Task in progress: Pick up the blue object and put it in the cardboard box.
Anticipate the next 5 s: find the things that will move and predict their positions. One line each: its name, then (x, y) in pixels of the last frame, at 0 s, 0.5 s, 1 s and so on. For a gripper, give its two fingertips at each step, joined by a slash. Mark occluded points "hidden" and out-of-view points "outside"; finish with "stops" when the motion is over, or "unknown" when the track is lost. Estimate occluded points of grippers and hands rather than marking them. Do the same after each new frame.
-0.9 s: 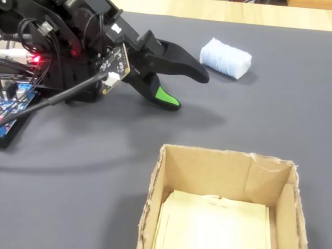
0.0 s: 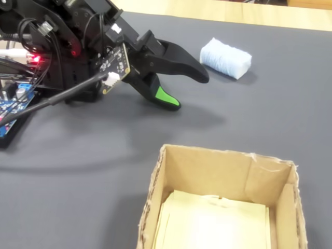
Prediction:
light blue yarn-wrapped block: (226, 59) (226, 59) (226, 59) (226, 59) (227, 59) (228, 59) (229, 58) (230, 58) (234, 59) (240, 72) (229, 124)
black robot gripper: (207, 80)/(179, 107) (207, 74)/(180, 103) (208, 68)/(181, 99) (212, 61)/(186, 92) (223, 53)/(197, 81) (233, 47)/(208, 72) (237, 50)/(213, 72) (241, 53)/(219, 72) (251, 54)/(225, 73) (256, 73)/(228, 88) (240, 134)/(220, 137)

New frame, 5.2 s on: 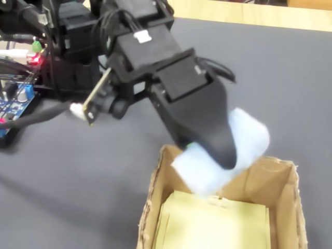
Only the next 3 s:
light blue yarn-wrapped block: (221, 153) (213, 195) (207, 217) stops
black robot gripper: (229, 167)/(214, 163) (232, 145)/(215, 159) (251, 82)/(228, 115) (240, 60)/(213, 93) (216, 73)/(188, 101) (208, 78)/(181, 104) (208, 78)/(181, 104)

